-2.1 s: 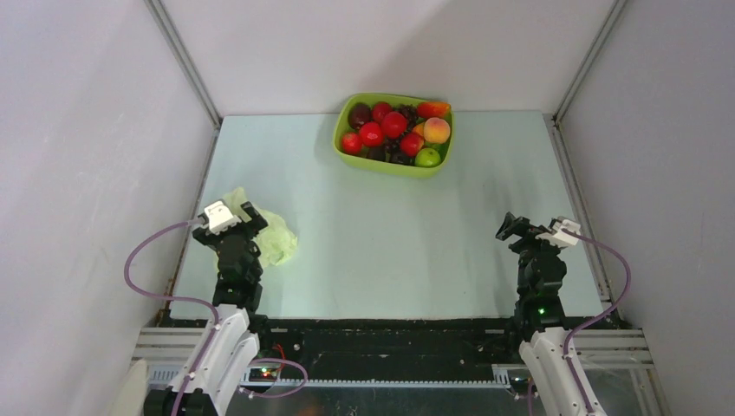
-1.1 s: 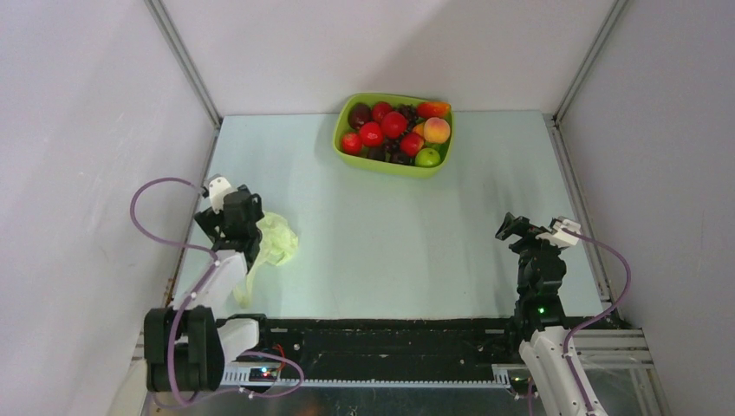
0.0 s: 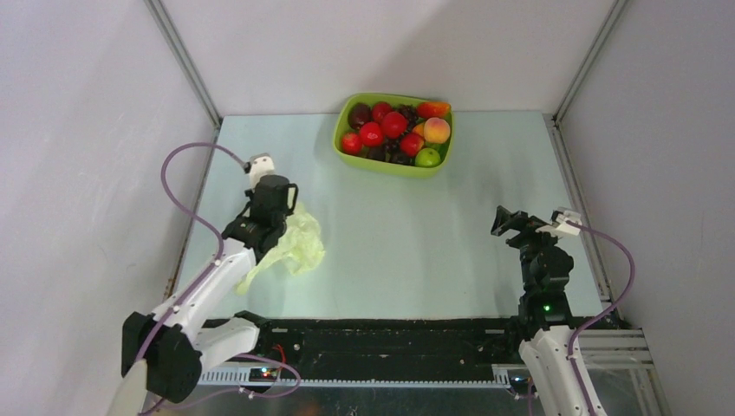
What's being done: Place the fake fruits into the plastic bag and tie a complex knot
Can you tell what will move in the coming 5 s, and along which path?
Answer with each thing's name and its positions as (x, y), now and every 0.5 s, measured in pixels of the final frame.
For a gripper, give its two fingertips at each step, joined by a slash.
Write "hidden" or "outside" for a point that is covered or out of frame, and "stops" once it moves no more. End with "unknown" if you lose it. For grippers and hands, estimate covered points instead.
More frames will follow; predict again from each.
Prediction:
pale green plastic bag: (287, 240) (319, 222) (322, 233) (322, 233) (337, 228) (374, 215) (408, 204) (404, 211) (403, 213) (405, 217) (409, 228)
robot's left gripper: (274, 201)/(274, 201) (324, 185)/(324, 185) (326, 197)/(326, 197) (327, 197)/(327, 197) (331, 203)/(341, 201) (309, 181)/(337, 197) (332, 214)/(357, 238) (333, 207)/(360, 232) (337, 199)/(363, 223) (343, 204)/(363, 223) (356, 219)/(356, 219)
robot's right gripper: (500, 206)/(531, 215) (452, 215)/(479, 210) (369, 272)/(397, 249) (330, 271)/(363, 252) (353, 249)/(353, 249) (412, 215)/(412, 215) (432, 214)/(432, 214) (429, 219)/(429, 219) (428, 220)/(428, 220) (427, 223)/(427, 223) (432, 226)/(435, 227)

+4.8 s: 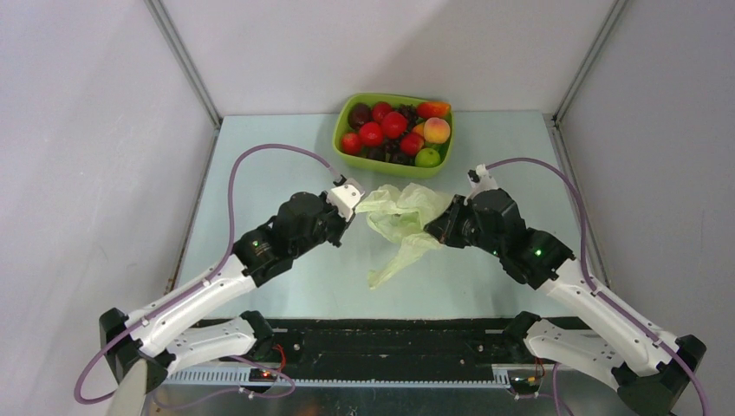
pale green plastic bag: (407, 221) (412, 240) (387, 257) (386, 248) (385, 239) (387, 228) (389, 234) (399, 250) (403, 257) (403, 248) (389, 235)
robot's left gripper: (354, 215)/(354, 215) (366, 221)/(366, 221) (377, 229)/(377, 229) (376, 225)/(376, 225) (373, 212)/(373, 212) (339, 204)/(339, 204) (340, 218)/(340, 218) (353, 228)/(353, 228) (356, 226)/(356, 226) (359, 229)/(359, 229) (361, 217)/(361, 217)
robot's right gripper: (427, 227)/(427, 227) (439, 224)/(465, 227) (439, 221)/(463, 219) (391, 245)/(422, 239) (396, 233)/(433, 232) (427, 233)/(461, 237) (427, 239)/(458, 238) (429, 225)/(456, 226) (390, 251)/(408, 243) (380, 234)/(397, 231) (371, 236)/(397, 232)

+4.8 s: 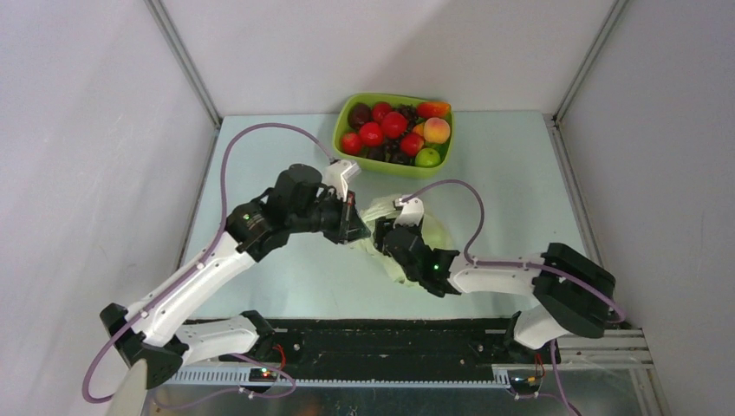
pale green plastic bag: (402, 239) (362, 227) (367, 237) (358, 242) (363, 234) (362, 226) (340, 225) (326, 225) stops
robot's left gripper: (370, 233)/(370, 233) (311, 194)/(311, 194) (328, 205)/(328, 205) (320, 210)/(320, 210) (292, 211)/(292, 211) (288, 201)/(288, 201) (289, 187)/(289, 187) (271, 190)/(271, 190) (266, 195)/(266, 195) stops
robot's right gripper: (375, 230)/(398, 227) (377, 241)/(404, 239) (368, 249)/(396, 242) (341, 248)/(364, 241) (342, 260)/(356, 245) (366, 225)/(383, 217) (359, 251)/(386, 238) (375, 227)/(405, 217) (416, 179)/(448, 179) (423, 135)/(453, 136) (421, 124)/(450, 122)

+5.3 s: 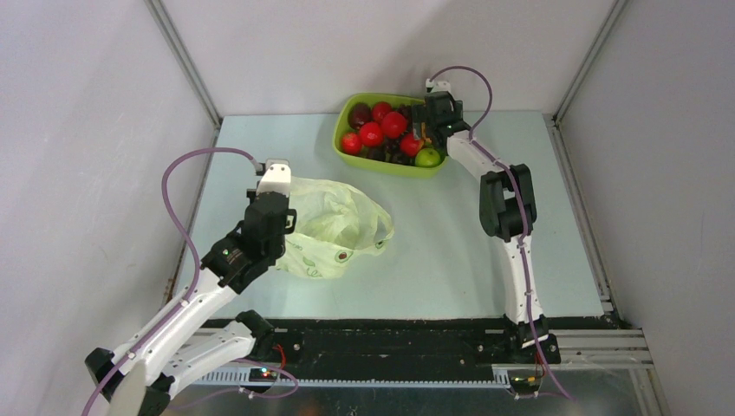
orange-pink peach: (436, 131) (436, 131) (434, 132) (434, 131) (419, 139) (347, 212) (323, 221) (315, 229) (323, 232) stops
robot's left gripper: (268, 195)/(268, 195) (268, 195)/(268, 195) (268, 195)/(268, 195) (271, 195)/(271, 195) (279, 195)/(279, 195) (288, 196)/(288, 196) (292, 197)/(292, 197) (293, 198)/(293, 198) (288, 197)/(288, 197) (289, 199)/(289, 199) (281, 199)/(281, 199)
robot's right gripper: (424, 129)/(452, 126) (426, 126)/(452, 123) (427, 129)/(451, 127) (426, 133)/(450, 131) (414, 134)/(438, 129) (339, 216)/(357, 202) (314, 226)/(332, 216) (305, 242)/(324, 231) (311, 240)/(335, 227) (309, 239)/(335, 224) (320, 236)/(346, 219)

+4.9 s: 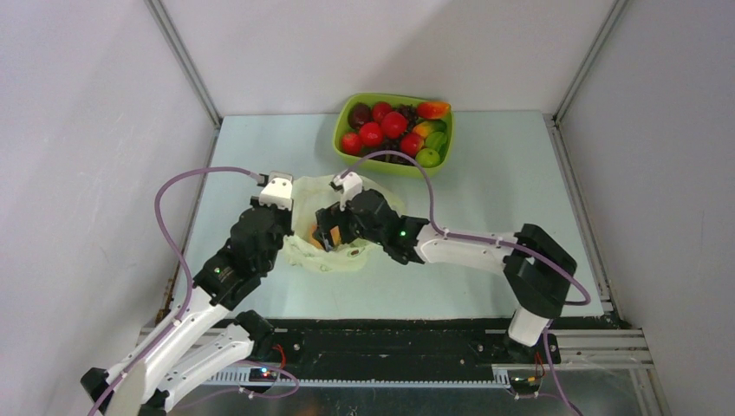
green apple: (427, 159) (427, 159) hidden (427, 159) (427, 159) (426, 159) (424, 159) (426, 155) (428, 148) (390, 177) (352, 206)
robot's right gripper: (315, 233)/(341, 217) (338, 217)/(365, 201) (399, 167)/(428, 163) (412, 146)/(439, 144) (413, 148)/(440, 146) (412, 158)/(439, 155) (411, 162)/(434, 159) (412, 161)/(436, 157) (417, 142)/(442, 139) (394, 160)/(418, 155) (325, 205)/(345, 193)

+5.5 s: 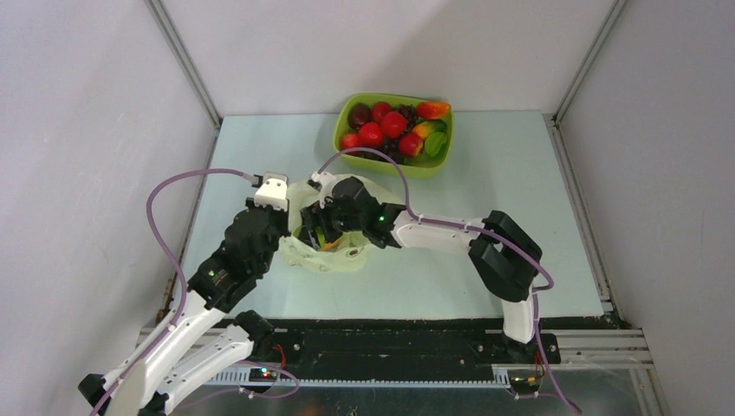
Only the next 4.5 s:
green apple: (315, 234) (310, 236) (305, 244) stops
robot's right gripper: (297, 242)/(314, 229) (292, 247)/(312, 232) (292, 248)/(312, 231) (309, 238)/(331, 220) (360, 188)/(388, 179) (390, 165)/(418, 163) (384, 150)/(411, 149) (385, 147)/(411, 146) (390, 158)/(415, 156) (403, 162)/(424, 160)

